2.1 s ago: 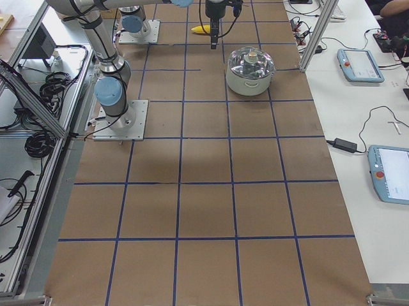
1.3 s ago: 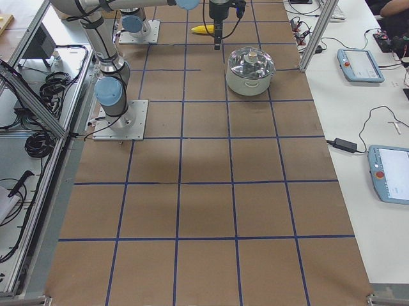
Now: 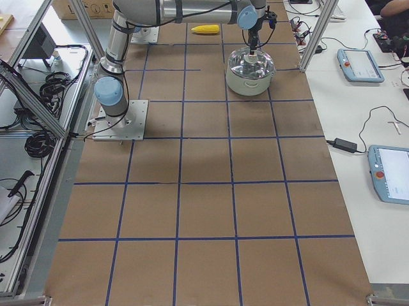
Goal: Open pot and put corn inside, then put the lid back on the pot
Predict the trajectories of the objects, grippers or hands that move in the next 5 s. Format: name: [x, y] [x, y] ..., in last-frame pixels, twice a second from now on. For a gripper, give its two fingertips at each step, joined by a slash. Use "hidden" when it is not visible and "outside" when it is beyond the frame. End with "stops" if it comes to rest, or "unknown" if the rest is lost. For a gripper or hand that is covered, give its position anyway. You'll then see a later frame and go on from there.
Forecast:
glass pot lid: [251, 62] [251, 62] [251, 62] [251, 62] [251, 62] [250, 59] [242, 48] [234, 37] [225, 36] [215, 36] [206, 38]
robot's left gripper: outside outside outside outside outside outside outside/[212, 3] [210, 10]/[209, 17] [210, 20]/[209, 28] [212, 25]/[211, 32] [212, 26]/[211, 33]
robot's right gripper: [250, 44]/[251, 55] [251, 50]/[253, 60] [252, 51]/[254, 61] [252, 54]/[254, 61] [252, 55]/[254, 61] [253, 53]/[254, 59] [253, 44]/[255, 50] [238, 28]/[239, 34] [222, 19]/[223, 25] [214, 15]/[215, 21] [209, 26]/[210, 32]

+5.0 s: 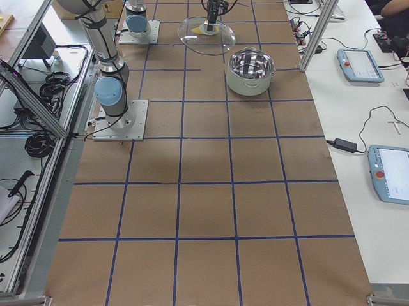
glass pot lid: [206, 36] [205, 54] [206, 58] [207, 57] [208, 56] [208, 55] [208, 55] [208, 56] [210, 57] [216, 58] [230, 57]
yellow corn cob: [205, 29] [205, 29] [208, 26] [220, 27] [236, 30] [245, 36] [247, 47] [249, 58] [251, 67] [251, 73] [251, 73]
robot's left gripper: [212, 26]/[211, 33] [211, 28]/[210, 32] [212, 26]/[212, 28] [223, 21]/[223, 23] [240, 22]/[241, 24] [256, 37]/[256, 39] [260, 45]/[261, 47] [259, 52]/[259, 55] [259, 44]/[261, 53] [258, 22]/[260, 31] outside/[237, 3]
robot's right gripper: [210, 24]/[210, 30] [207, 44]/[207, 51] [208, 47]/[208, 54] [208, 45]/[208, 52] [209, 44]/[209, 51] [210, 44]/[211, 51] [210, 45]/[210, 52] [210, 45]/[210, 52] [210, 46]/[210, 52] [216, 47]/[216, 53] [229, 47]/[230, 54]

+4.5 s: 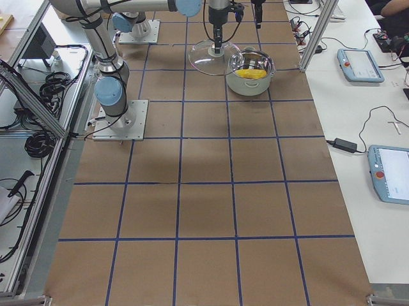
glass pot lid: [216, 58] [231, 57] [246, 56] [253, 57] [255, 60] [253, 61] stops
robot's left gripper: [257, 20]/[259, 29] outside/[235, 2] outside outside outside stops
robot's right gripper: [217, 47]/[217, 54] [230, 47]/[231, 54] [248, 45]/[250, 51] [254, 48]/[257, 54] [256, 51]/[259, 56] [255, 52]/[257, 58] [254, 53]/[256, 58] [252, 54]/[254, 60] [251, 55]/[254, 60] [254, 51]/[257, 59] [251, 37]/[254, 48]

